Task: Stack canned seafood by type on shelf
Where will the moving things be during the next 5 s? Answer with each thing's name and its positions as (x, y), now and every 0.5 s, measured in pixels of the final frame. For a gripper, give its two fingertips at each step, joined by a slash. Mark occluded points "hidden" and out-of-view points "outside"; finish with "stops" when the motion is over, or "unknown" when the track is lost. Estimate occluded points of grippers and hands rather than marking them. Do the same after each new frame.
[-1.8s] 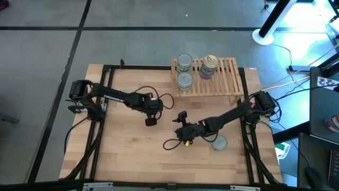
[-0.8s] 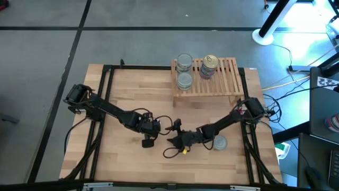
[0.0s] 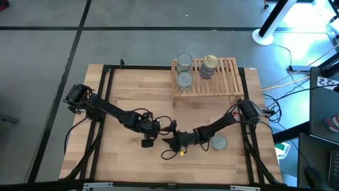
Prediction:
gold-lidded seafood can: hidden hidden hidden hidden (158, 127) (159, 127) (159, 127) (160, 127) (164, 126) (171, 120) (176, 117)
robot's left gripper: (154, 131)/(154, 133) (154, 131)/(154, 133) (154, 132)/(154, 133) (153, 132)/(153, 132) (154, 131)/(154, 131) (157, 131)/(157, 131) (157, 132)/(157, 132) (157, 132)/(157, 132) (161, 130)/(161, 135) (169, 126)/(168, 130) (177, 121)/(177, 125)
robot's right gripper: (163, 139)/(161, 130) (158, 135)/(157, 126) (159, 135)/(158, 126) (160, 138)/(159, 129) (160, 137)/(158, 129) (161, 135)/(159, 127) (161, 134)/(160, 127) (161, 133)/(161, 128) (164, 133)/(164, 128) (171, 128)/(172, 123) (176, 125)/(177, 121)

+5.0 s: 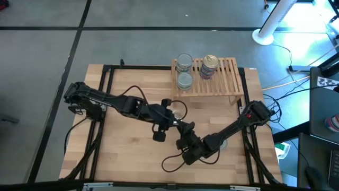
gold-lidded seafood can: (176, 117) (190, 110) (198, 103) (204, 95) (210, 87) (210, 86) (210, 88) (210, 88) (210, 89) (210, 87) (211, 86)
robot's left gripper: (177, 121)/(177, 125) (179, 115)/(179, 119) (187, 109)/(187, 113) (202, 105)/(201, 109) (202, 97)/(201, 101) (206, 96)/(205, 99) (205, 95)/(205, 98) (206, 96)/(205, 99) (206, 98)/(205, 101) (205, 90)/(204, 94) (206, 93)/(205, 96)
robot's right gripper: (176, 125)/(177, 121) (187, 118)/(189, 113) (204, 105)/(206, 100) (209, 96)/(211, 91) (209, 95)/(210, 90) (210, 94)/(211, 89) (209, 95)/(210, 90) (208, 95)/(209, 90) (208, 96)/(209, 90) (209, 96)/(208, 91) (211, 92)/(211, 86)

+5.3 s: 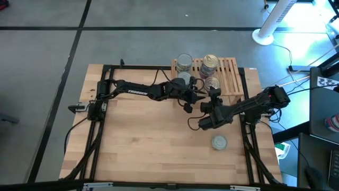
robot's left gripper: (206, 94)/(205, 97) (206, 95)/(206, 98) (206, 92)/(205, 96) (207, 96)/(207, 100) (209, 109)/(208, 112) (203, 131)/(202, 135) (197, 146)/(195, 149) stops
robot's right gripper: (211, 93)/(211, 87) (209, 93)/(209, 87) (206, 95)/(207, 87) (208, 101)/(208, 92) (212, 119)/(213, 110) (219, 137)/(223, 127) (224, 140)/(230, 132) (229, 142)/(233, 136) (232, 133)/(235, 130) (227, 137)/(229, 135) (225, 139)/(227, 137)

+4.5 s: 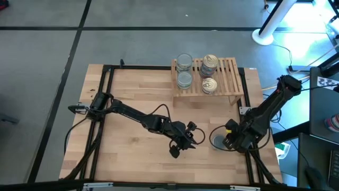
silver seafood can: (219, 143) (219, 143) (219, 143) (219, 143) (219, 142) (217, 144) (214, 146) (212, 147) (211, 148) stops
robot's left gripper: (197, 145)/(195, 148) (197, 145)/(195, 148) (197, 145)/(195, 148) (197, 145)/(195, 148) (197, 145)/(195, 148) (197, 145)/(195, 148) (196, 146)/(194, 149) (196, 149)/(194, 152) (200, 152)/(197, 157) (203, 150)/(199, 155) (203, 149)/(199, 155)
robot's right gripper: (227, 137)/(229, 135) (225, 139)/(227, 137) (225, 139)/(227, 137) (225, 139)/(227, 137) (224, 139)/(226, 137) (222, 140)/(224, 138) (217, 144)/(219, 143) (214, 146)/(216, 145) stops

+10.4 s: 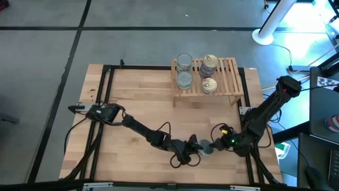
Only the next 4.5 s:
silver seafood can: (206, 148) (203, 136) (199, 120) (192, 101) (186, 83) (185, 77) stops
robot's left gripper: (203, 149)/(200, 152) (202, 140)/(199, 143) (197, 117)/(195, 121) (187, 80)/(186, 85) (184, 77)/(183, 82) (183, 78)/(182, 83) (184, 78)/(183, 85) (182, 77)/(181, 85) (151, 77)/(152, 87) (140, 84)/(142, 93)
robot's right gripper: (209, 146)/(211, 146) (214, 133)/(214, 132) (226, 109)/(225, 106) (232, 97)/(232, 93) (230, 98)/(231, 94) (226, 103)/(227, 100) (226, 103)/(227, 99) (225, 103)/(226, 100) (221, 110)/(222, 107) (221, 107)/(222, 103)

